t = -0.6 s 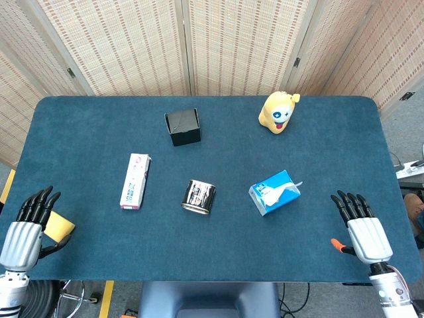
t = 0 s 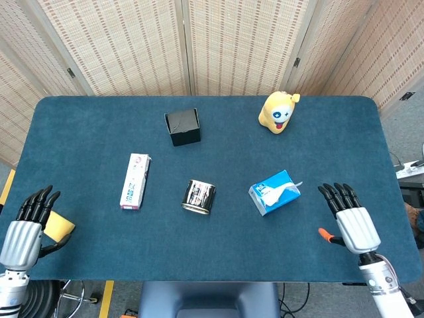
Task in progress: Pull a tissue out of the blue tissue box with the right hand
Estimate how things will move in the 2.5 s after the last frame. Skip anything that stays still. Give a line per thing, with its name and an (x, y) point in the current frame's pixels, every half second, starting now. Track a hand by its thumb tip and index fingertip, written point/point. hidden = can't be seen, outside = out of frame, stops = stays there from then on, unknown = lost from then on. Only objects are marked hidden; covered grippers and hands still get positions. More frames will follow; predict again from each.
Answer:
white tissue: (275, 194) (275, 194) (276, 196) (282, 202) (294, 222) (305, 237)
right hand: (319, 230)/(319, 188) (291, 205)/(288, 173) (284, 199)/(283, 192) (296, 210)/(296, 203) (318, 241)/(317, 233) (319, 242)/(319, 236)

